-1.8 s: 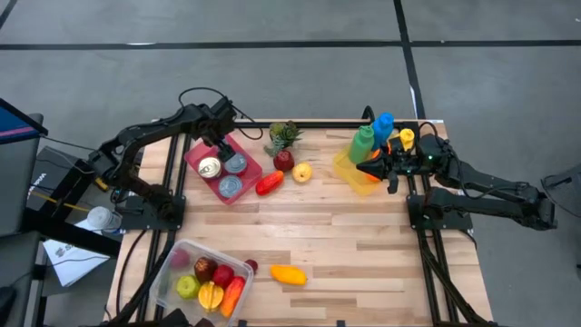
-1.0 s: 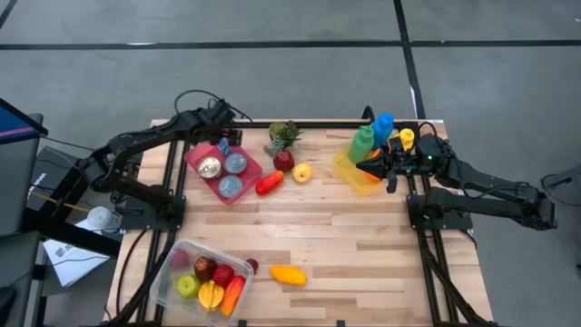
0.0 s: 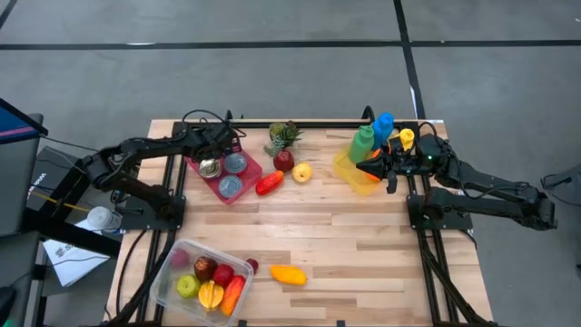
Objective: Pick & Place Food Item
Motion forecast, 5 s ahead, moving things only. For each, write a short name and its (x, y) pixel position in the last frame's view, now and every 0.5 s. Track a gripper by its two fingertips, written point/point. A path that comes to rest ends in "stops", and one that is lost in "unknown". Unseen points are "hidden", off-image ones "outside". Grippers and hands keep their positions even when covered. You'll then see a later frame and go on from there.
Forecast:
robot's left gripper: (218, 150)/(225, 148) (218, 147)/(225, 144) (218, 154)/(223, 149) (219, 151)/(223, 144) (219, 150)/(226, 138) (215, 144)/(223, 135) (231, 143)/(233, 142) (215, 148)/(215, 148) (224, 140)/(224, 140) (217, 159)/(217, 159) (235, 146)/(235, 146)

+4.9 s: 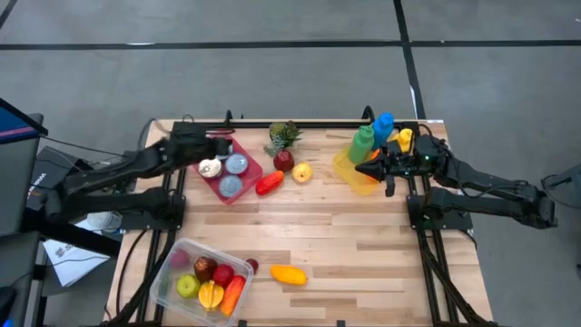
clear plastic fruit bin: (202, 284) (202, 284) (202, 284) (202, 284) (202, 284) (202, 284) (202, 284) (201, 286) (201, 290) (198, 294) (195, 301)
robot's left gripper: (232, 141)/(232, 141) (236, 191)/(237, 192) (196, 213)/(203, 218) (209, 224)/(215, 224) (205, 222)/(211, 220) (188, 230)/(194, 228) (171, 235)/(179, 234) (160, 245)/(170, 244) (164, 247)/(175, 248) (168, 250)/(180, 254) (164, 251)/(179, 260)

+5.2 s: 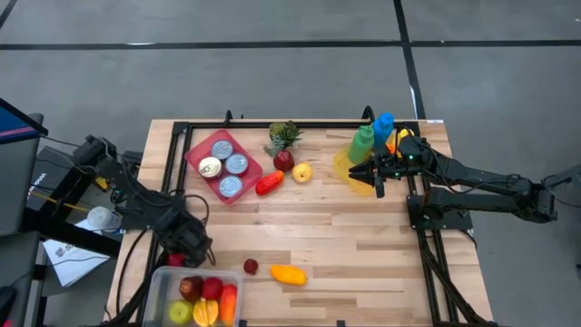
red apple: (177, 259) (177, 257) (177, 254) (201, 250) (251, 221) (253, 225) (219, 260) (186, 295) (174, 296) stops
robot's left gripper: (173, 256)/(185, 267) (170, 250)/(182, 261) (172, 251)/(180, 258) (191, 246)/(199, 250) (251, 228)/(256, 227) (249, 244)/(247, 239) (192, 301)/(199, 304) (177, 301)/(187, 307) (166, 293)/(177, 299) (163, 288)/(182, 300) (224, 224)/(233, 230)

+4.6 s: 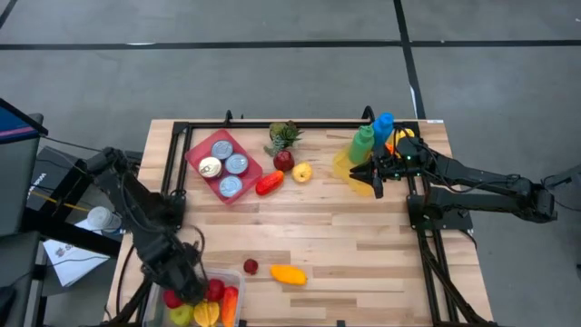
dark red pomegranate: (283, 161) (283, 161) (283, 161) (283, 161) (283, 161) (283, 161) (283, 161) (283, 161) (285, 159) (288, 155) (271, 148)
robot's left gripper: (166, 288)/(186, 300) (231, 211)/(239, 220) (254, 217)/(259, 233) (268, 168)/(280, 179) (282, 134)/(294, 146) (282, 140)/(294, 152) (278, 151)/(290, 161) (276, 154)/(285, 162) (280, 159)/(290, 167) (282, 149)/(291, 156) (262, 139)/(266, 146)

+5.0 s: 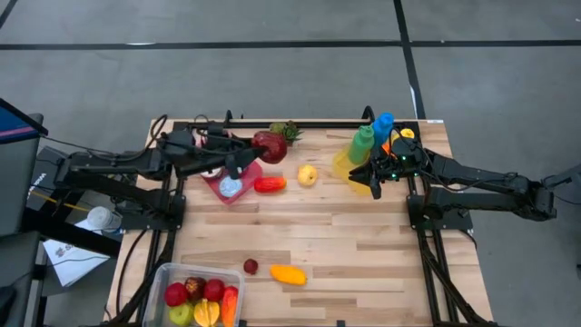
dark red pomegranate: (270, 147) (250, 218) (210, 289) (185, 305) (202, 290) (212, 298) (216, 302) (220, 304) stops
robot's left gripper: (262, 139)/(266, 146) (257, 211)/(252, 211) (204, 291)/(208, 290) (184, 297)/(190, 303) (199, 272)/(202, 287) (211, 283)/(212, 300) (223, 294)/(221, 313) (219, 298)/(216, 323) (235, 262)/(232, 283) (262, 191)/(267, 212) (271, 195)/(279, 212)

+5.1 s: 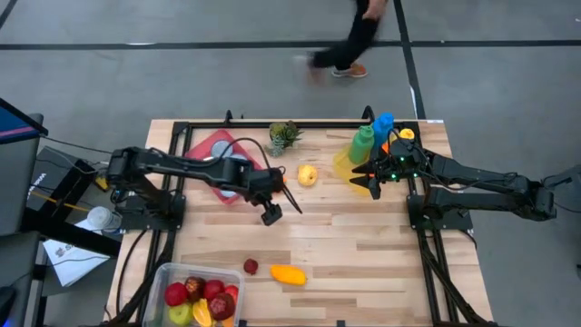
small dark red fruit: (251, 267) (251, 267) (251, 267) (251, 267) (251, 267) (251, 267) (251, 267) hidden hidden hidden (265, 191)
robot's left gripper: (271, 196)/(280, 213) (270, 199)/(281, 215) (256, 213)/(270, 226) (246, 234)/(260, 247) (244, 248)/(258, 259) (245, 259)/(259, 271) (245, 261)/(259, 272) (242, 261)/(255, 272) (236, 258)/(246, 265) (249, 240)/(258, 247) (266, 197)/(273, 200)

